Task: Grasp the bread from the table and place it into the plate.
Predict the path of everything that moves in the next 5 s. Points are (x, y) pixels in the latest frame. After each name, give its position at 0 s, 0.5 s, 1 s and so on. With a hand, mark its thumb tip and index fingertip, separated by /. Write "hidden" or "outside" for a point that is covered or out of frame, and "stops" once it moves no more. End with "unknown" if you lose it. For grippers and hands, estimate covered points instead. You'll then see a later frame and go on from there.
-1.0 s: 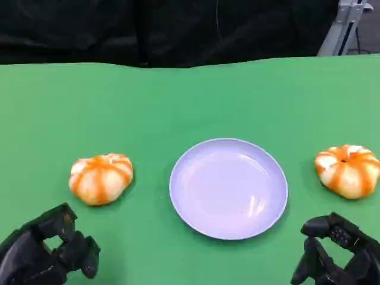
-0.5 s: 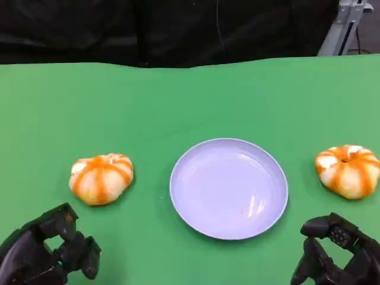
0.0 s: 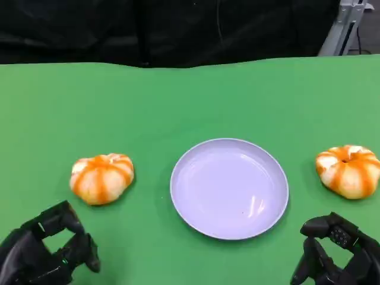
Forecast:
orange-striped bread roll: (102, 179) (102, 179) (102, 179) (102, 179) (102, 179) (102, 179) (102, 179) (107, 174) (116, 165) (125, 156) (163, 157)
left robot hand: (97, 271)/(81, 232) (111, 248)/(123, 195) (107, 218)/(121, 163) (106, 209)/(113, 162) (103, 201)/(108, 161) (107, 199)/(113, 159) (107, 198)/(112, 159) (110, 193)/(115, 156) (117, 184)/(122, 149) (124, 176)/(129, 142) (160, 179)/(168, 145)

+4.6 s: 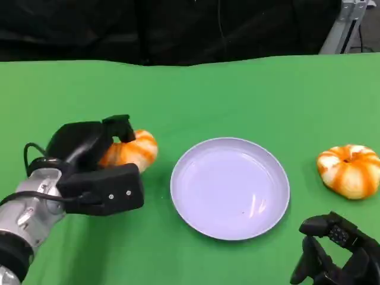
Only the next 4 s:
orange-striped bread roll: (126, 154) (172, 158) (218, 162) (225, 175) (221, 188) (212, 196) stops
left robot hand: (125, 174)/(131, 141) (168, 180)/(177, 146) (212, 187)/(223, 150) (216, 199)/(235, 159) (213, 209)/(238, 164) (217, 212)/(232, 160) (190, 228)/(199, 194) (157, 249)/(153, 230) (118, 279)/(86, 270)
right robot hand: (293, 282)/(300, 230) (289, 283)/(297, 230) (286, 283)/(294, 230) (285, 283)/(294, 230) (285, 283)/(293, 230) (285, 283)/(293, 230) (286, 284)/(294, 231) (287, 283)/(295, 230) (289, 281)/(297, 228)

